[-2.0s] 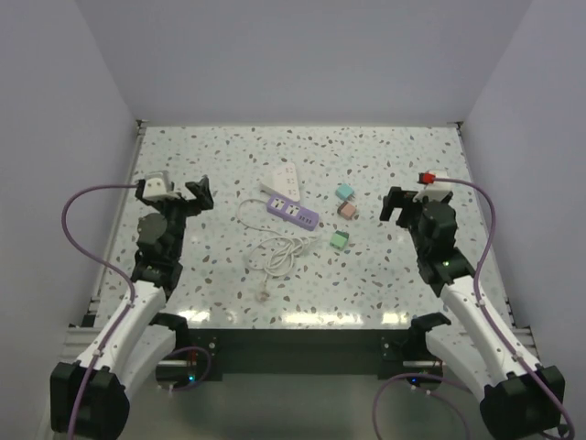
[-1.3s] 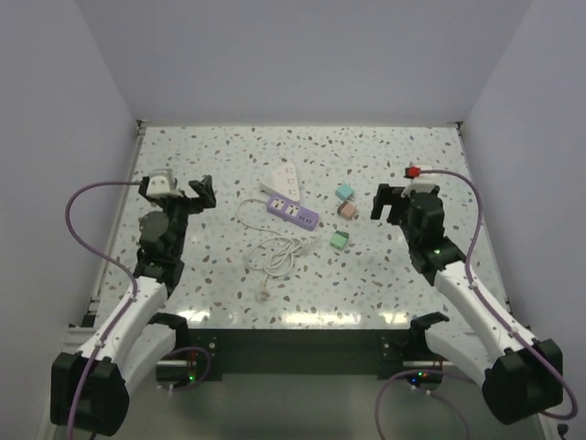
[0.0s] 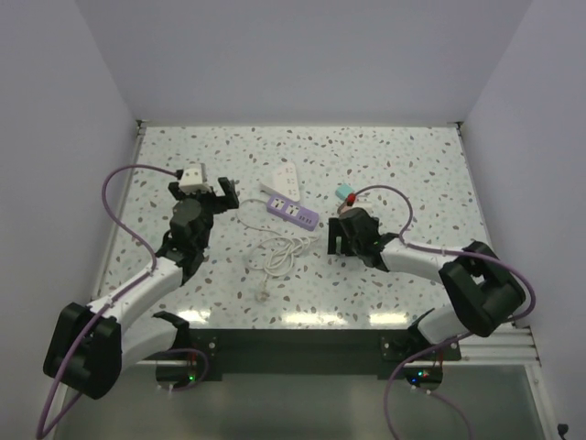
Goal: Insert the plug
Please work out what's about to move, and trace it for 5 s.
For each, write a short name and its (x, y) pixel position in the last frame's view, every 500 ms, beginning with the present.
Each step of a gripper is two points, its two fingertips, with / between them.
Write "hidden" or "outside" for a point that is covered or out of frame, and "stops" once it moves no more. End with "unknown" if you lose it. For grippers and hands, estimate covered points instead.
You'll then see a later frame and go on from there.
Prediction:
green plug adapter: hidden hidden hidden hidden hidden hidden hidden (315, 225) hidden hidden (348, 314)
robot's left gripper: (200, 183)/(232, 180) (200, 183)/(232, 180) (200, 182)/(232, 180) (199, 182)/(232, 179) (199, 183)/(231, 180) (200, 183)/(232, 181) (243, 178)/(270, 189) (278, 196)/(293, 211) (300, 206)/(310, 223) (313, 216)/(318, 227) (317, 218)/(319, 224)
robot's right gripper: (332, 244)/(359, 243) (321, 238)/(348, 237) (322, 235)/(346, 234) (326, 234)/(354, 234) (325, 241)/(350, 240) (326, 234)/(340, 234) (320, 217)/(333, 209) (306, 226)/(315, 213) (302, 232)/(310, 218) (302, 234)/(310, 218) (304, 232)/(316, 213)

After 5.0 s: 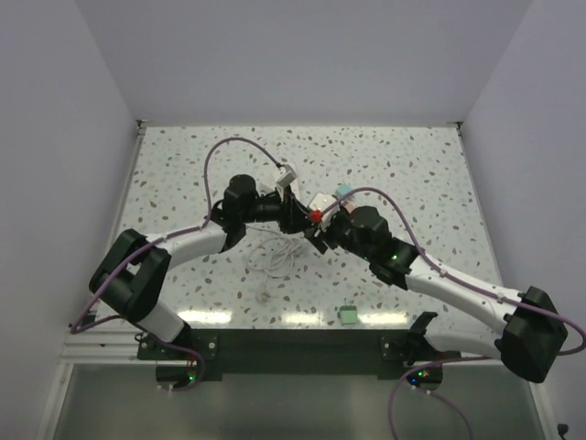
green plug adapter: (348, 314) (359, 321) (359, 321) (359, 321) (359, 321) hidden hidden hidden hidden hidden hidden
robot's left gripper: (317, 218)/(320, 223) (291, 202)/(310, 213) (270, 190)/(293, 200) (257, 186)/(280, 194) (251, 188)/(275, 195) (254, 188)/(277, 196) (272, 196)/(288, 209) (283, 204)/(295, 220) (291, 210)/(299, 224) (300, 213)/(303, 220) (304, 210)/(306, 217)
robot's right gripper: (304, 231)/(318, 211) (329, 246)/(357, 237) (349, 290)/(380, 290) (348, 308)/(378, 310) (351, 316)/(372, 319) (345, 307)/(360, 305) (308, 248)/(320, 237) (292, 228)/(301, 214) (291, 226)/(299, 212) (293, 222)/(300, 208) (294, 221)/(313, 194)

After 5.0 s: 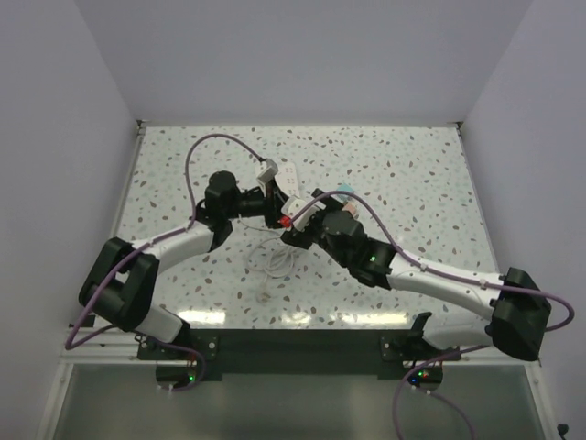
green plug adapter: hidden (291, 205) (283, 203) (282, 208) (284, 214) (284, 217) (283, 220) (281, 221) (282, 220) (296, 209) (306, 192)
robot's left gripper: (304, 210)/(306, 217) (287, 195)/(290, 200) (278, 193)/(281, 200) (277, 197)/(278, 204) (279, 207)/(280, 214) (280, 211)/(280, 216) (279, 213)/(279, 219) (278, 213)/(278, 219) (278, 211)/(278, 218) (272, 194)/(277, 217) (244, 182)/(264, 189)
robot's right gripper: (294, 221)/(313, 194) (296, 226)/(319, 198) (287, 224)/(308, 201) (289, 222)/(303, 199) (279, 221)/(286, 203) (277, 221)/(280, 206) (279, 225)/(283, 211) (280, 226)/(283, 215) (279, 223)/(281, 216) (297, 209)/(302, 202) (300, 195)/(307, 187)

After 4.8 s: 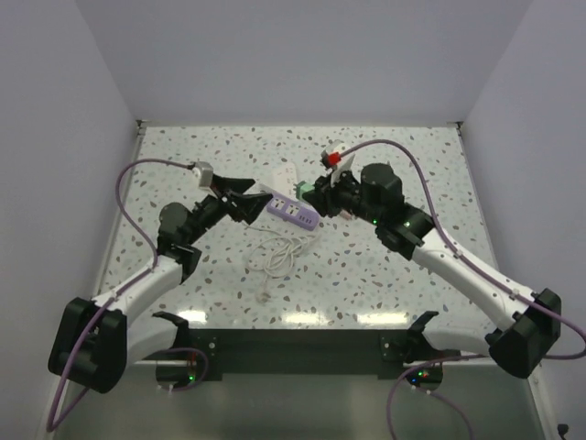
green plug adapter: (306, 192) hidden hidden hidden hidden hidden hidden hidden (317, 217) (313, 214) (310, 208)
purple power strip: (293, 212) (293, 212) (293, 212) (294, 212) (302, 217) (311, 224) (314, 226) (313, 226) (313, 226) (311, 224) (307, 217)
robot's left gripper: (254, 180)/(271, 193) (240, 187)/(261, 190) (251, 194)/(270, 196) (267, 192)/(286, 195) (275, 196)/(293, 201) (296, 204)/(311, 213) (284, 203)/(301, 214) (265, 188)/(285, 198) (262, 190)/(283, 199) stops
robot's right gripper: (304, 194)/(311, 187) (296, 200)/(301, 193) (296, 203)/(299, 195) (302, 202)/(305, 194) (309, 205)/(312, 197) (317, 209)/(321, 201) (325, 218)/(330, 210) (322, 221)/(327, 213) (319, 218)/(323, 211) (314, 215)/(318, 208) (307, 208)/(310, 200)

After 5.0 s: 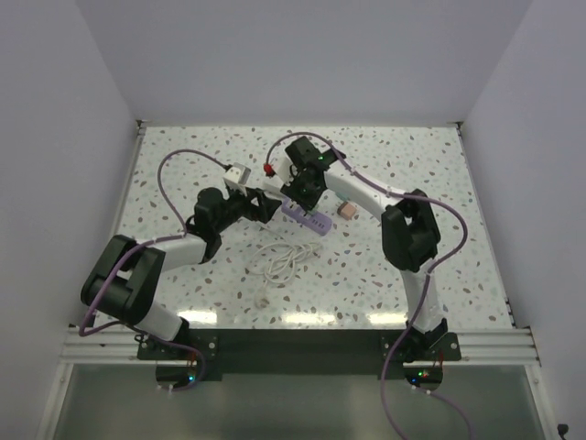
green plug adapter: (309, 208) (309, 206) (309, 207) (315, 213) (313, 224) (306, 230) hidden hidden (305, 228) stops
purple power strip: (307, 216) (307, 214) (307, 214) (312, 218) (310, 230) (302, 236) stops
coiled white cord: (280, 262) (280, 262) (280, 262) (280, 262) (274, 265) (264, 270) stops
robot's left gripper: (260, 191)/(280, 200) (260, 190)/(280, 200) (259, 189)/(279, 199) (252, 184)/(274, 193) (249, 188)/(272, 196) (248, 187)/(271, 196) (248, 188)/(271, 197) (248, 189)/(271, 197) (249, 190)/(272, 198) (251, 189)/(273, 198) (259, 189)/(280, 200)
robot's right gripper: (306, 207)/(310, 200) (303, 205)/(307, 198) (305, 205)/(309, 199) (309, 208)/(315, 203) (308, 221)/(315, 216) (298, 226)/(305, 221) (299, 234)/(308, 228) (304, 227)/(318, 219) (311, 211)/(332, 200) (315, 196)/(340, 181) (319, 190)/(352, 173)

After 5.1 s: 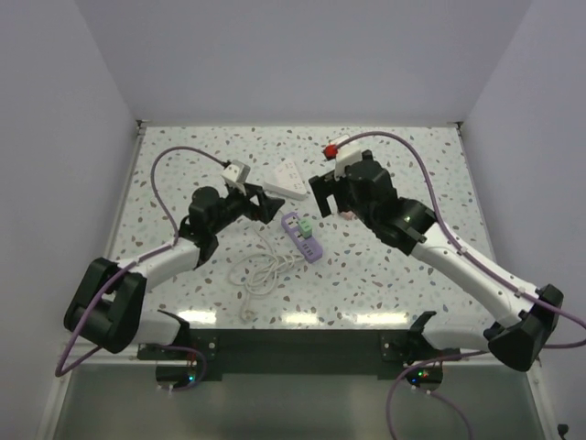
pink plug adapter: (347, 210) (347, 210) (347, 210) (347, 210) (347, 210) (347, 210) (347, 210) hidden (325, 206) (309, 221) hidden
robot's left gripper: (262, 187)/(283, 199) (264, 183)/(286, 195) (263, 181)/(285, 194) (262, 179)/(284, 192) (260, 180)/(282, 193) (259, 180)/(281, 194) (258, 181)/(281, 194) (258, 181)/(281, 195) (272, 189)/(290, 206) (286, 200)/(298, 216) (297, 206)/(306, 220)
robot's right gripper: (319, 192)/(352, 175) (332, 181)/(366, 171) (345, 183)/(380, 178) (352, 182)/(385, 185) (341, 200)/(371, 199) (336, 213)/(362, 205) (337, 216)/(358, 208) (342, 215)/(354, 211) (329, 213)/(340, 205) (309, 228)/(318, 216) (307, 229)/(316, 216)

